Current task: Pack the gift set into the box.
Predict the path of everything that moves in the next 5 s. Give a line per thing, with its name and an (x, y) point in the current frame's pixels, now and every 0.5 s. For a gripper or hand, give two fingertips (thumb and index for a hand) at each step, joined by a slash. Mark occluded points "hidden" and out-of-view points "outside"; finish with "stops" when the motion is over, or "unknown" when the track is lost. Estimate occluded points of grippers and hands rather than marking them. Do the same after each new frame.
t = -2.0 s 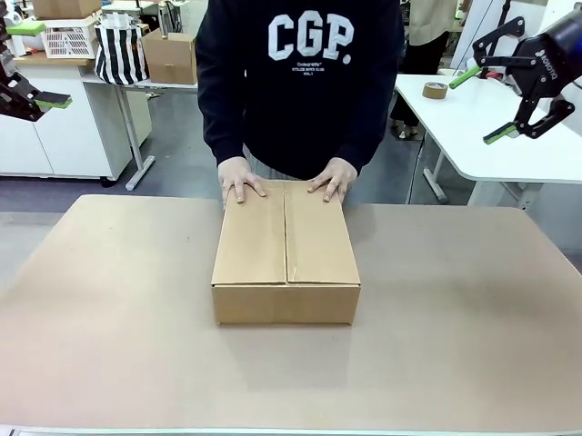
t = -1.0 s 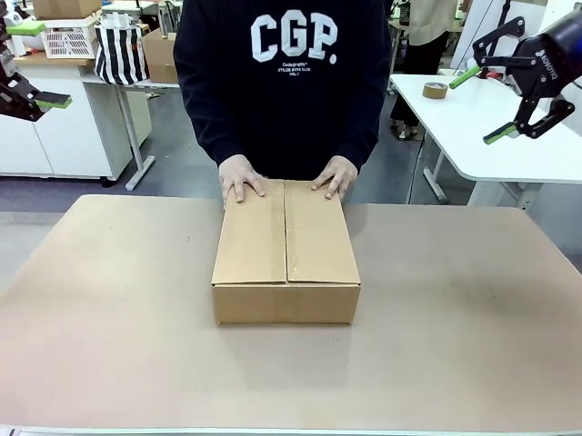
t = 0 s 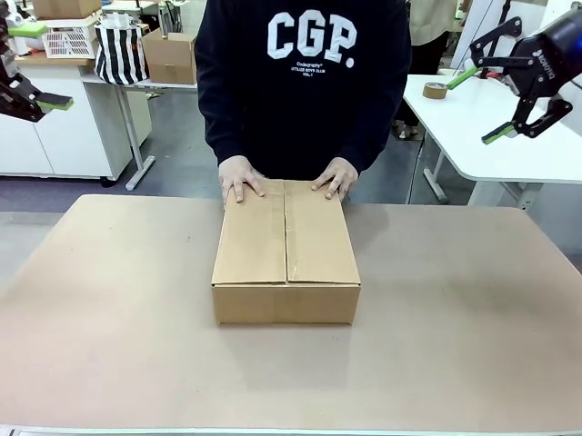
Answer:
robot's left gripper: (39, 32)/(69, 101) (128, 76)/(143, 109) (188, 65)/(219, 60) (156, 70)/(199, 73) (219, 130)/(240, 109) (255, 213)/(265, 177) (256, 213)/(264, 178) (254, 243)/(248, 209) (270, 259)/(267, 226) stops
robot's right gripper: (482, 141)/(448, 92) (424, 109)/(387, 77) (389, 84)/(369, 74) (422, 98)/(429, 105) (343, 65)/(346, 80) (301, 139)/(317, 177) (311, 162)/(328, 199) (314, 239)/(323, 268) (312, 238)/(320, 267) (305, 233)/(309, 262) (302, 234)/(306, 262)

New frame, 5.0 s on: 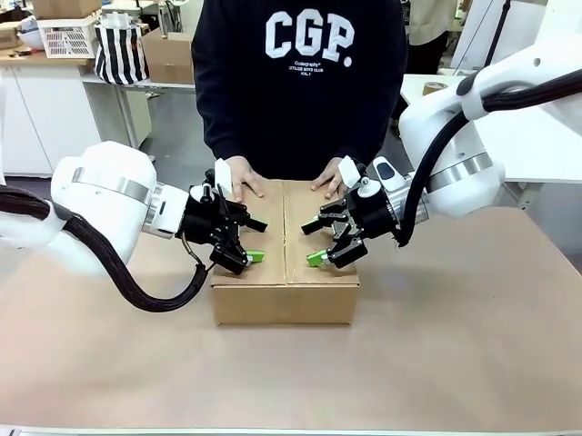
brown packing tape roll: (435, 90) (435, 90) (435, 90) (435, 90) (435, 90) (437, 89) (436, 85) (386, 72) (354, 80) (333, 103) (309, 119)
hand on the left: (264, 180)/(262, 196) (264, 180)/(262, 196) (264, 180)/(262, 195) (264, 180)/(262, 195) outside (358, 170)/(362, 178) (385, 133)/(380, 141) (364, 80)/(372, 72) (342, 69)/(353, 58) (320, 85)/(327, 79) (299, 102)/(307, 99)
hand on the right: (312, 182)/(312, 189) (312, 182)/(312, 189) (313, 182)/(313, 189) (327, 180)/(329, 187) (369, 157)/(377, 163) (424, 84)/(436, 80) (425, 83)/(442, 81) (379, 60)/(380, 75) (350, 61)/(350, 79) (329, 78)/(337, 90) (303, 90)/(314, 104)

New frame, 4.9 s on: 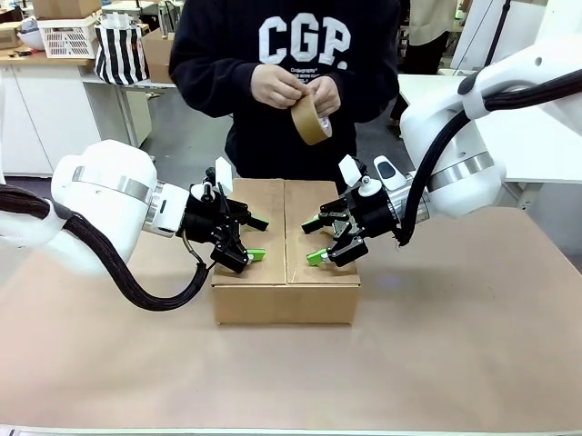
brown packing tape roll: (311, 119) (303, 120) (295, 122) (294, 171) (292, 193) (290, 199) (291, 198) (290, 192) (289, 181) (286, 166) (283, 150)
hand on the left: (299, 96)/(307, 92) (296, 124)/(307, 128) (293, 153)/(306, 163) (293, 262)/(303, 273) (291, 302)/(300, 313) (286, 310)/(296, 321) (298, 283)/(296, 317) (304, 232)/(297, 272) (302, 191)/(297, 224) (299, 179)/(295, 211) (296, 166)/(291, 197)
hand on the right: (305, 90)/(316, 104) (297, 92)/(307, 107) (289, 94)/(299, 111) (291, 152)/(304, 170) (290, 174)/(304, 192) (289, 180)/(303, 197) (290, 178)/(303, 194) (288, 169)/(301, 188) (284, 157)/(300, 178) (283, 143)/(298, 162) (280, 130)/(295, 146)

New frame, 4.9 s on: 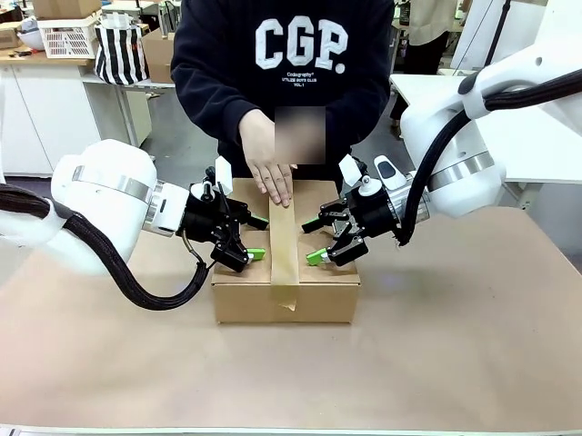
brown packing tape roll: (283, 150) (283, 148) (283, 150) (283, 148) (282, 144) (282, 154) (283, 163) (283, 170) stops
hand on the left: (296, 168)/(291, 199) (295, 160)/(290, 189) (298, 179)/(294, 207) (304, 202)/(299, 229) (304, 209)/(298, 235) (304, 213)/(298, 236) (305, 215)/(297, 233) (290, 173)/(290, 193) (289, 174)/(290, 192) (298, 169)/(301, 179) (299, 171)/(305, 179)
hand on the right: (280, 130)/(295, 146) (280, 128)/(295, 144) (277, 131)/(295, 146) (277, 129)/(295, 142) (276, 126)/(292, 140) (277, 137)/(293, 150) (277, 147)/(293, 161) (277, 154)/(292, 167) (282, 157)/(293, 169) (284, 150)/(297, 166) (283, 151)/(296, 167)

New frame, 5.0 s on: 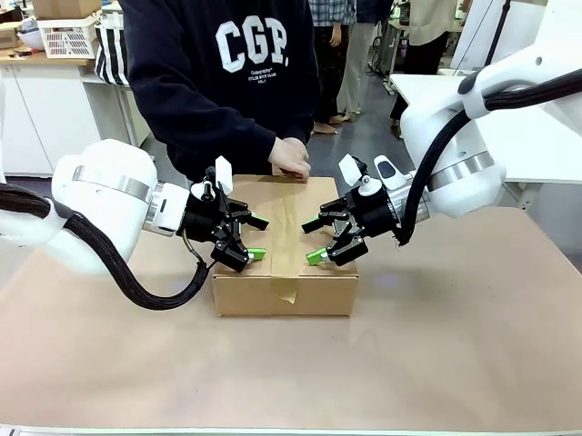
brown packing tape roll: (283, 170) (283, 171) (284, 171) (287, 172) (295, 174) (304, 177) (313, 179) (333, 176) (336, 175) (339, 176) (354, 181)
hand on the left: (299, 171)/(305, 179) (300, 171)/(309, 180) (301, 171)/(312, 181) (302, 171)/(314, 181) (303, 172)/(314, 181) (305, 177)/(315, 182) (307, 181)/(317, 184) (290, 121)/(304, 132) (290, 152)/(301, 168) (275, 175)/(282, 191) outside
hand on the right: (283, 151)/(296, 167) (284, 152)/(298, 166) (285, 152)/(300, 166) (289, 155)/(303, 169) (297, 159)/(310, 172) (305, 160)/(317, 174) (314, 162)/(325, 176) (326, 163)/(335, 171) (328, 166)/(339, 172) (331, 168)/(343, 173) (348, 171)/(359, 178)

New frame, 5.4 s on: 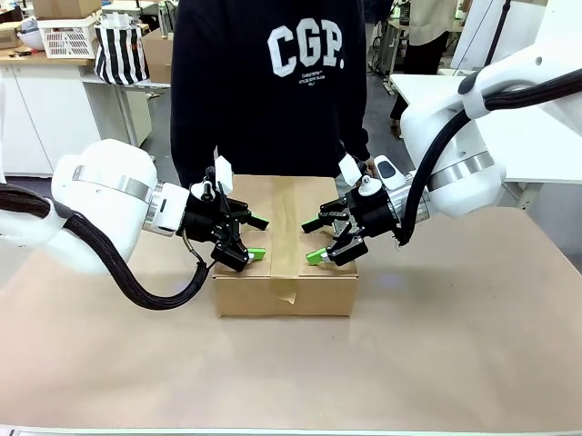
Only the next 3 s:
hand on the right: (362, 173)/(371, 182) outside outside outside (368, 202)/(378, 210) (365, 202)/(376, 210) (361, 200)/(372, 210)
robot's left gripper: (271, 259)/(269, 226) (271, 259)/(269, 226) (271, 259)/(269, 226) (274, 257)/(273, 226) (247, 202)/(250, 197) (124, 175)/(138, 210) (130, 178)/(143, 213)
robot's right gripper: (302, 232)/(306, 260) (302, 232)/(306, 260) (302, 232)/(306, 260) (301, 230)/(306, 256) (334, 208)/(331, 208) (438, 193)/(444, 166) (435, 199)/(438, 173)

